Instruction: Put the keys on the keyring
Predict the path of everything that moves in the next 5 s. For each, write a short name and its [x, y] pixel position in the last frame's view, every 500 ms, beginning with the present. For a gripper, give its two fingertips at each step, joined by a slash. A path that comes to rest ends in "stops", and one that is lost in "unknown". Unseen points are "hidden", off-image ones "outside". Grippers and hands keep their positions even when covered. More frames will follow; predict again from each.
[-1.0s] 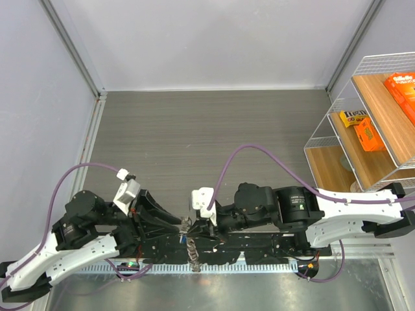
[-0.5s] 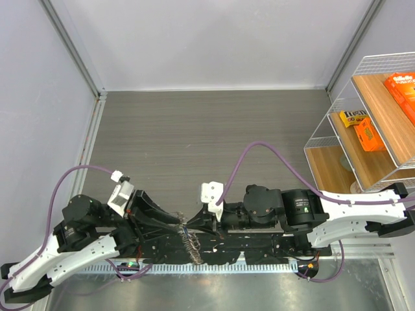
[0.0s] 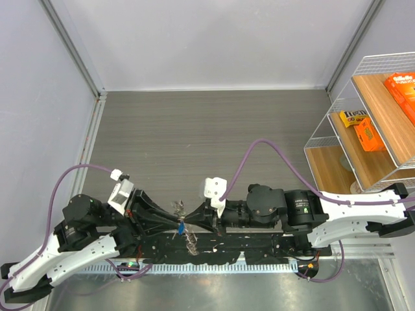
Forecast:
large metal keyring: [185, 228] [186, 230] [185, 230] [179, 228] [179, 224] [197, 209] [215, 195] [224, 194] [223, 199] [210, 193] [198, 188]
key with blue tag: [180, 229] [180, 229] [179, 228] [176, 224] [178, 218] [195, 204] [212, 190] [221, 189] [223, 194] [213, 190] [203, 187]
robot's left gripper: [181, 220]/[180, 223] [183, 220]/[182, 221] [183, 219]/[182, 224] [180, 217]/[179, 224] [171, 213]/[167, 228] [170, 210]/[168, 225] [170, 210]/[167, 225] [171, 210]/[169, 225] [173, 210]/[170, 224] [167, 210]/[165, 225] [167, 209]/[165, 224]
robot's right gripper: [185, 219]/[185, 218] [184, 221]/[184, 220] [180, 220]/[180, 219] [178, 218]/[178, 218] [184, 213]/[184, 213] [182, 218]/[182, 217] [207, 193]/[207, 193] [231, 178]/[232, 177] [227, 190]/[227, 189] [214, 181]/[214, 181] [204, 181]/[206, 179]

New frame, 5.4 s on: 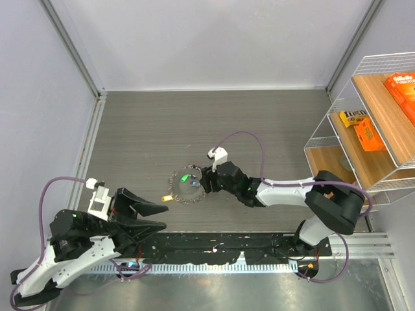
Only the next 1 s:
robot's left gripper: [168, 207]/[167, 222] [174, 195]/[175, 223] [172, 178]/[183, 200]
robot's right gripper: [201, 180]/[211, 174] [209, 167]/[229, 157] [228, 158]/[251, 149]

